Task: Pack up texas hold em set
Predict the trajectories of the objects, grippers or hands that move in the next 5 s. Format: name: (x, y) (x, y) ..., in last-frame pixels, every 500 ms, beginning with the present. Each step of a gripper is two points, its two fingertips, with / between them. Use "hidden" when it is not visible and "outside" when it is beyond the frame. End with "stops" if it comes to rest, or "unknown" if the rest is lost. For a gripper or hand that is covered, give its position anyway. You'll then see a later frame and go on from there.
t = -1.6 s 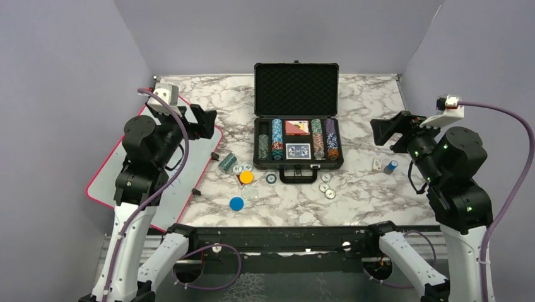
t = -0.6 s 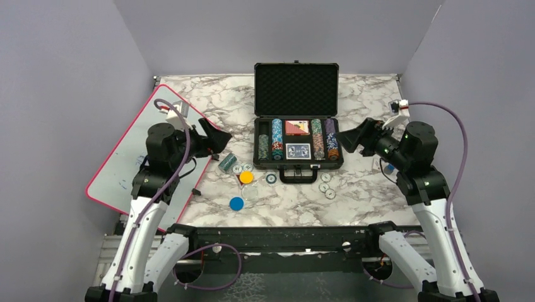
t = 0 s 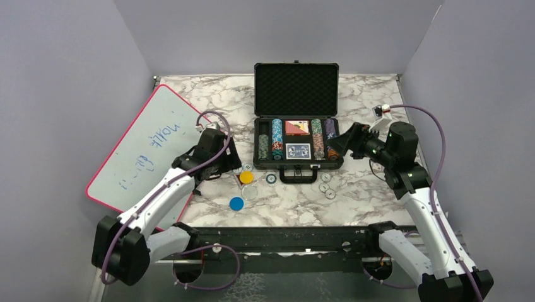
robot's left gripper: (220, 167)/(239, 161) (224, 158)/(240, 159) (224, 161)/(240, 163) (225, 166)/(236, 167) (224, 167)/(238, 167) (225, 163)/(234, 162) (225, 162)/(234, 161) (236, 130)/(245, 129) (260, 125)/(268, 125) (263, 127)/(271, 127) (260, 130)/(269, 130)

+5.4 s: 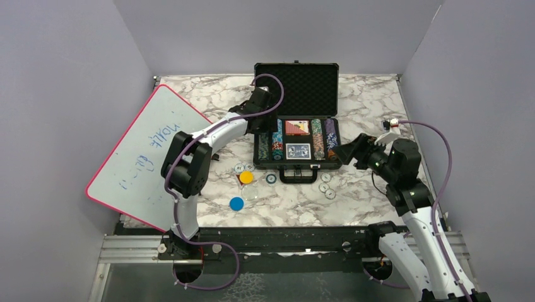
robot's left gripper: (258, 129)/(275, 128) (251, 122)/(269, 121) (241, 129)/(260, 130) (240, 136)/(262, 139) (240, 136)/(263, 139) (244, 133)/(266, 136) stops
robot's right gripper: (334, 147)/(348, 150) (332, 151)/(346, 154) (323, 171)/(341, 175) (321, 188)/(339, 192) (325, 192)/(340, 195) (328, 191)/(336, 193) (324, 180)/(333, 183) (322, 181)/(332, 184) (319, 182)/(333, 185) (321, 182)/(331, 185) (323, 186)/(332, 188)

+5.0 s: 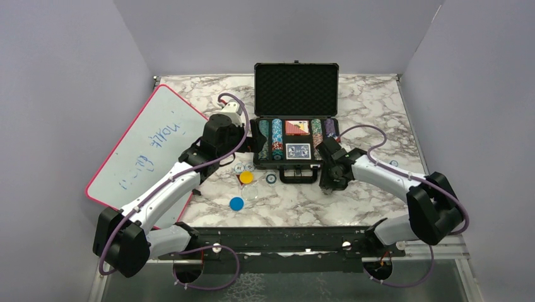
white poker chip: (327, 189) (319, 180) (311, 162) (307, 156) hidden hidden hidden hidden hidden hidden hidden
white poker chip: (327, 189) (319, 180) (311, 162) (307, 156) hidden hidden hidden hidden hidden hidden hidden
robot's left gripper: (244, 136)/(266, 138) (253, 147)/(271, 149) (280, 159)/(293, 163) (295, 159)/(306, 165) (302, 151)/(307, 153) (305, 151)/(305, 151) (309, 159)/(309, 159) (328, 164)/(328, 164) (325, 160)/(325, 160) (321, 156)/(321, 156) (317, 149)/(320, 156)
robot's right gripper: (323, 187)/(332, 189) (317, 180)/(325, 182) (308, 157)/(314, 162) (306, 148)/(310, 155) (305, 146)/(308, 153) (301, 145)/(307, 154) (322, 126)/(334, 140) (343, 147)/(353, 164) (347, 148)/(356, 165) (347, 149)/(357, 166) (347, 152)/(359, 168)

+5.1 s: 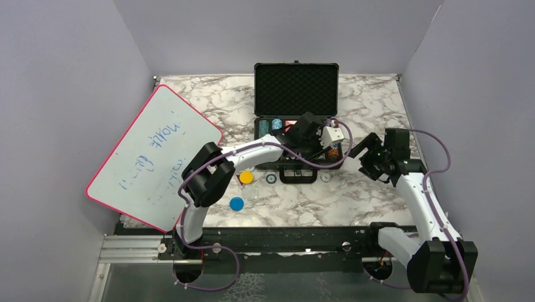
white poker chip: (326, 177) (326, 177) hidden hidden (326, 177) (326, 177) hidden (322, 182) (313, 181) (307, 179) (305, 179)
robot's left gripper: (317, 148)/(320, 155) (294, 132)/(307, 146) (274, 146)/(291, 157) (273, 144)/(291, 155) (273, 143)/(290, 154) (272, 143)/(290, 154) (272, 148)/(291, 156) (290, 175)/(303, 180) (298, 183)/(307, 183) (303, 183)/(309, 183) (305, 180)/(307, 180)
robot's right gripper: (347, 154)/(359, 168) (331, 165)/(346, 173) (321, 177)/(334, 180) (322, 177)/(335, 181) (324, 175)/(334, 179) (325, 175)/(334, 179) (329, 179)/(338, 183) (320, 178)/(328, 184) (308, 178)/(314, 185) (305, 174)/(310, 182) (304, 177)/(310, 184)

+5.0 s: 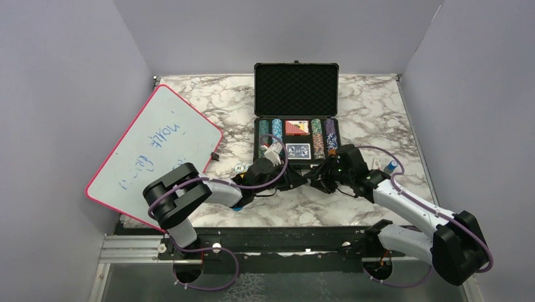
white poker chip: (305, 179) (307, 181) (313, 169) hidden hidden hidden hidden hidden hidden hidden hidden
robot's left gripper: (306, 180)/(308, 180) (306, 182)/(306, 182) (324, 161)/(324, 161) (320, 161)/(320, 161) (320, 156)/(320, 156) (318, 147)/(320, 158) (306, 131)/(313, 143) (250, 77)/(276, 89) (202, 73)/(235, 79) stops
robot's right gripper: (304, 177)/(310, 184) (305, 162)/(317, 175) (342, 146)/(352, 161) (343, 157)/(351, 173) (342, 157)/(351, 174) (341, 158)/(350, 174) (339, 156)/(350, 168) (298, 163)/(312, 168) (244, 184)/(261, 181) (243, 194)/(263, 188) (245, 194)/(259, 189)

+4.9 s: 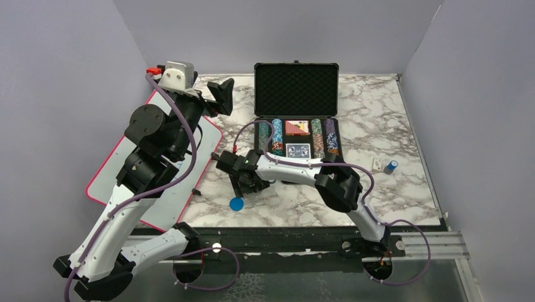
clear round dealer button: (250, 192) (259, 194) hidden (293, 131) stops
yellow round button: hidden (247, 177) (247, 177) (247, 177) (247, 177) (247, 177) (247, 177) (248, 177) (254, 178) (259, 179) (259, 179)
robot's right gripper: (243, 195)/(260, 189) (255, 190)/(268, 186) (286, 143)/(300, 144) (287, 127)/(300, 128) (288, 126)/(302, 128) (283, 131)/(301, 132) (245, 176)/(251, 175) (233, 177)/(235, 176) (233, 177)/(246, 174) (234, 179)/(253, 174) (235, 178)/(247, 173)

